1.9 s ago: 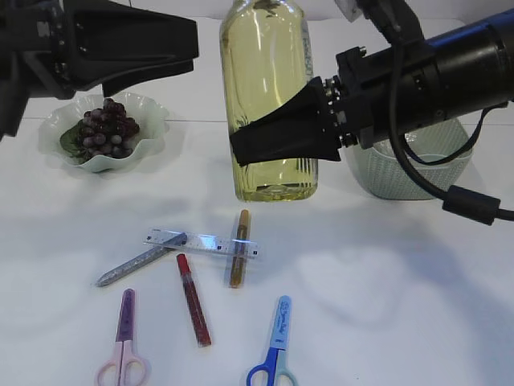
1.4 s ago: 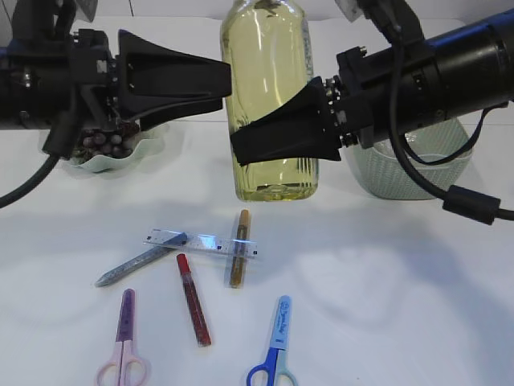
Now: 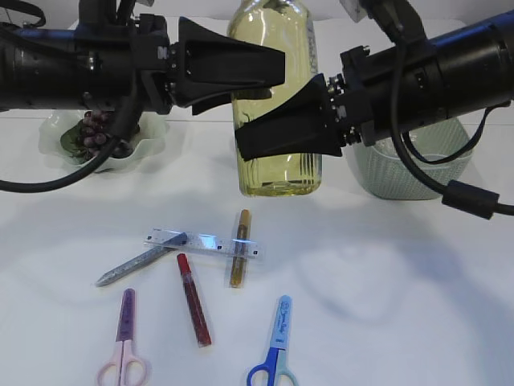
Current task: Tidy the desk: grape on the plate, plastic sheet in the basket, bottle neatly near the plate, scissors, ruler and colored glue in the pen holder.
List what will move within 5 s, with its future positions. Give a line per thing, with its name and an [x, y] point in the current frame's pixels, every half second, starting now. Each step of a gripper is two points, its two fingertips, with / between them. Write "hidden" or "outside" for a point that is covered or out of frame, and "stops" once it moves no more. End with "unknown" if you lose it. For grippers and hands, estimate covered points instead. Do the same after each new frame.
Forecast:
bottle of yellow tea: [275, 91] [276, 93] [276, 93] [276, 93] [277, 93] [279, 93] [281, 92] [282, 92] [283, 93] [283, 98] [275, 104]
robot's left gripper: [272, 83]/[279, 68] [273, 85]/[280, 72] [273, 85]/[281, 73] [273, 86]/[281, 73] [274, 90]/[284, 69] [283, 83]/[291, 64] [290, 86]/[296, 67] [291, 83]/[296, 68] [291, 82]/[296, 67] [291, 83]/[296, 68] [288, 98]/[294, 85]
robot's right gripper: [243, 144]/[256, 138] [245, 148]/[258, 141] [245, 148]/[258, 141] [245, 148]/[258, 141] [245, 147]/[258, 142] [245, 147]/[259, 143] [247, 145]/[262, 140] [248, 145]/[263, 140] [248, 145]/[263, 139] [250, 149]/[266, 143] [252, 157]/[271, 148]

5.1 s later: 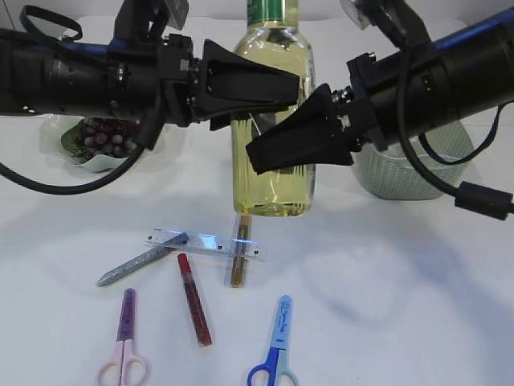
bottle of yellow tea: [273, 106] [251, 103] [233, 114] [214, 130] [168, 149] [122, 167] [51, 161] [22, 132] [8, 117] [1, 130] [0, 127]
robot's left gripper: [283, 100]/[289, 87] [263, 98]/[268, 85] [244, 114]/[253, 106] [230, 127]/[239, 126] [172, 148]/[186, 152] [131, 162]/[150, 168] [48, 160]/[78, 155] [9, 139]/[43, 133] outside/[22, 100] outside/[6, 113] outside/[5, 110]
robot's right gripper: [255, 162]/[274, 152] [267, 182]/[285, 168] [306, 205]/[327, 190] [375, 231]/[407, 213] [395, 233]/[431, 216] [409, 233]/[447, 215] [413, 234]/[451, 214] [414, 233]/[451, 214] [421, 234]/[458, 212] [421, 233]/[459, 213] [433, 203]/[483, 190]

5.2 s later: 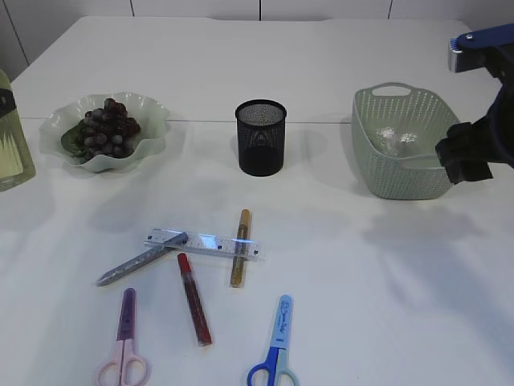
bottle of yellow tea: [0, 121] [16, 125] [34, 125] [49, 159] [59, 166] [66, 166] [71, 165] [76, 165] [80, 166] [72, 164] [69, 165]
robot's left gripper: outside/[5, 98] outside/[30, 103] [18, 115]/[48, 112] [42, 156]/[71, 154] [53, 161]/[81, 160] [61, 162]/[89, 160] [64, 161]/[90, 159] [69, 161]/[100, 161] [70, 159]/[104, 165] [61, 158]/[95, 162] [59, 158]/[97, 163]
robot's right gripper: [456, 175]/[510, 161] [447, 162]/[499, 144] [432, 166]/[481, 141] [428, 160]/[475, 133] stops

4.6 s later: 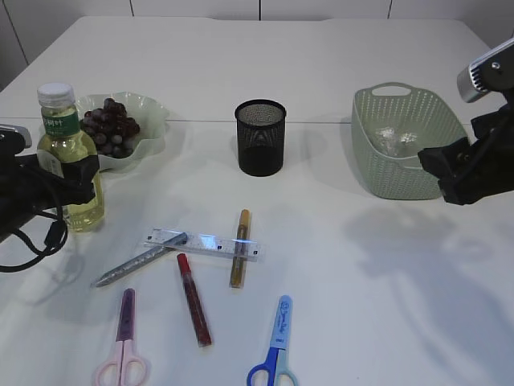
robot's left gripper: [60, 158]/[95, 162] [59, 158]/[98, 163] [59, 157]/[98, 162] [55, 150]/[94, 155] [41, 124]/[83, 129] [14, 105]/[58, 107] outside/[4, 62] outside outside outside outside
robot's right gripper: [428, 160]/[474, 130] [428, 160]/[474, 130] [428, 160]/[474, 130] [427, 159]/[474, 130] [430, 162]/[477, 133] [443, 156]/[492, 128] outside outside [481, 268]/outside [414, 266]/[477, 278] [335, 292]/[395, 301]

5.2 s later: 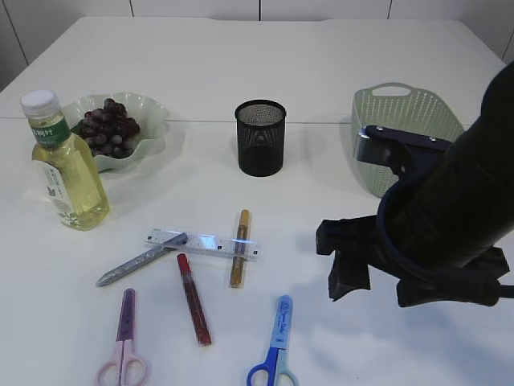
robot's right gripper: [334, 289]/[395, 297] [336, 296]/[387, 305] [299, 280]/[342, 285] [273, 297]/[313, 302] [270, 304]/[308, 309] [271, 309]/[308, 315] [271, 314]/[308, 320] [271, 318]/[307, 324] stops

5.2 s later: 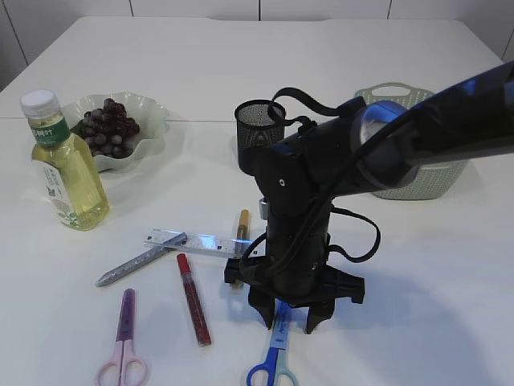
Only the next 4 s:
blue scissors: [276, 351] [276, 351] [279, 351] [286, 354] [292, 358] stops
robot's right gripper: [272, 321]/[308, 326] [272, 321]/[308, 326] [280, 322]/[298, 325] [280, 322]/[298, 325] [286, 328]/[304, 329] [278, 313]/[296, 314] [284, 320]/[302, 320] stops

